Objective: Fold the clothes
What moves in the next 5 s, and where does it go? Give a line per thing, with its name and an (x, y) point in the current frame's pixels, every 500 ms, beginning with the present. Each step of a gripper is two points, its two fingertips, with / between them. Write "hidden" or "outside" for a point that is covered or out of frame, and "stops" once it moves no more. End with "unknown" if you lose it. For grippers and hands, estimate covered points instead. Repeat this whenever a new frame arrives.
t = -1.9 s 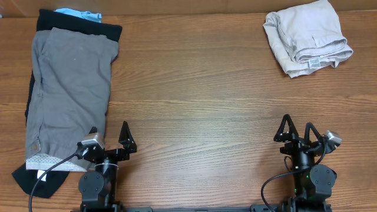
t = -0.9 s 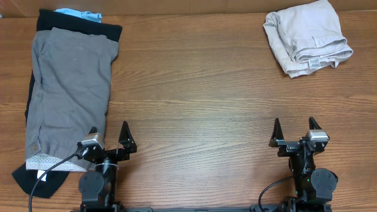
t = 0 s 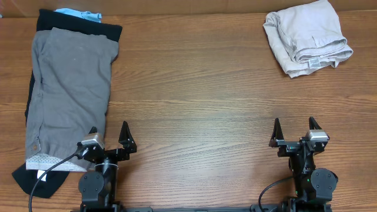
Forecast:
grey shorts: (70, 97) (70, 97) (70, 97) (70, 97) (70, 97) (70, 97) (70, 97) (71, 95) (108, 93) (146, 90) (176, 88)
robot's left gripper: (97, 128)/(125, 122) (96, 128)/(125, 122) (93, 122)/(125, 120) (78, 113)/(116, 111) (84, 85)/(119, 82) (97, 94)/(123, 93) (100, 116)/(113, 117) (106, 100)/(106, 100) (186, 70)/(186, 70) (240, 89)/(258, 103) (195, 53)/(223, 64)
robot's right gripper: (277, 119)/(310, 118) (279, 118)/(312, 118) (287, 113)/(324, 112) (288, 117)/(329, 109) (269, 84)/(300, 74) (247, 88)/(264, 85) (246, 89)/(260, 88) (247, 85)/(260, 83) (281, 75)/(293, 77) (323, 79)/(335, 86) (296, 86)/(310, 92)

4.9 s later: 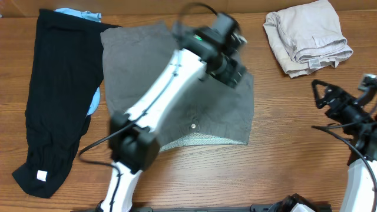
grey shorts: (176, 88) (176, 89) (176, 89) (176, 89) (184, 91) (215, 98) (222, 99) (223, 100) (216, 104) (209, 108) (203, 111)
robot's left gripper: (210, 62)/(236, 75) (135, 47)/(168, 54) (127, 50)/(159, 55) (128, 51)/(160, 56) (128, 51)/(160, 56) (129, 46)/(161, 51) (140, 61)/(167, 67) (129, 68)/(154, 70) (144, 79)/(144, 79) (124, 106)/(124, 106) (116, 108)/(116, 108)
robot's right gripper: (309, 83)/(322, 90) (251, 113)/(268, 116) (245, 132)/(258, 136) (239, 134)/(250, 137) (246, 138)/(246, 138) (299, 126)/(299, 126) (312, 91)/(322, 110) (283, 86)/(297, 98) (275, 86)/(286, 95) (263, 92)/(276, 98) (259, 91)/(273, 96)

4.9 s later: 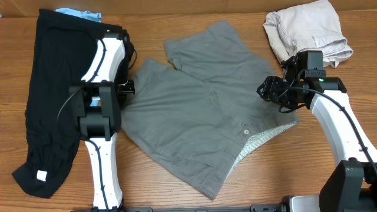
grey shorts: (204, 111) (199, 114) (195, 117) (194, 117) (194, 117) (194, 117) (192, 110) (190, 103) (189, 99) stops
robot's left gripper: (117, 109)/(118, 109) (109, 127)/(109, 127) (100, 131)/(124, 127) (121, 59)/(148, 61) (175, 51)/(198, 64) (160, 48)/(185, 60) (161, 44)/(186, 55) (145, 52)/(169, 58) (142, 47)/(159, 50) (140, 56)/(156, 58) (132, 67)/(149, 67)
robot's right gripper: (259, 91)/(272, 96) (259, 91)/(272, 97) (255, 90)/(270, 96) (243, 95)/(267, 102) (246, 104)/(257, 108) (247, 119)/(254, 122) (241, 84)/(247, 87) (238, 69)/(250, 73) (238, 76)/(252, 80) (238, 76)/(253, 80) (239, 63)/(251, 66)

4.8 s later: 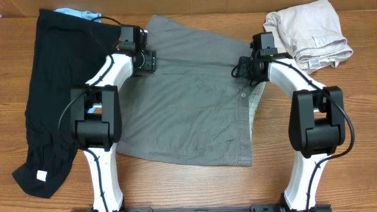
robot's left gripper: (135, 61)/(152, 62) (129, 75)/(146, 74) (123, 78)/(142, 75) (101, 37)/(133, 31) (118, 60)/(155, 62) (98, 124)/(131, 109) (113, 150)/(136, 130) (120, 162)/(131, 148) (126, 156)/(126, 156) (126, 156)/(126, 156) (125, 143)/(125, 143)
robot's right gripper: (239, 69)/(252, 72) (238, 54)/(249, 57) (231, 55)/(254, 58) (254, 28)/(285, 31) (266, 85)/(299, 92) (258, 114)/(286, 131) (249, 127)/(276, 142) (249, 126)/(274, 141) (252, 145)/(271, 159) (251, 149)/(261, 159) (256, 159)/(256, 159)

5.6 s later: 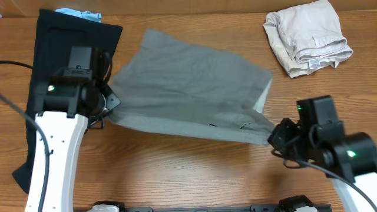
grey shorts: (191, 94) (187, 107) (192, 99) (194, 96) (195, 95) (195, 95) (195, 95) (195, 95) (198, 96) (210, 99) (234, 101)
robot's left gripper: (100, 109)/(100, 109) (95, 117)/(95, 117) (117, 80)/(117, 80) (139, 61)/(139, 61) (136, 61)/(150, 53) (124, 57)/(153, 51) (133, 80)/(154, 78) (132, 81)/(156, 78) (129, 81)/(155, 78) (124, 85)/(150, 82) (145, 81)/(146, 81)
robot's right gripper: (274, 140)/(274, 140) (280, 152)/(280, 152) (282, 126)/(282, 126) (284, 102)/(284, 102) (276, 103)/(283, 109) (271, 103)/(294, 120) (260, 109)/(282, 123) (254, 111)/(275, 126) (258, 115)/(262, 118) (280, 124)/(281, 124) (299, 90)/(299, 90)

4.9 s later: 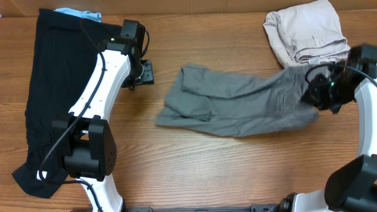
grey shorts: (239, 102) (218, 96) (210, 99) (201, 101) (201, 101) (201, 101) (216, 92) (231, 81) (234, 79) stops
robot's left gripper: (136, 83)/(148, 81) (155, 90)/(155, 90) (156, 92)/(156, 92) (130, 86)/(139, 82) (123, 84)/(137, 78) stops
robot's right gripper: (303, 97)/(303, 97) (252, 79)/(253, 79) (203, 85)/(203, 85) (169, 101)/(191, 102) (200, 110)/(222, 112) (212, 127)/(227, 128) (241, 96)/(261, 102) (236, 66)/(260, 70) (202, 76)/(228, 72) (200, 88)/(223, 81) (213, 86)/(214, 86)

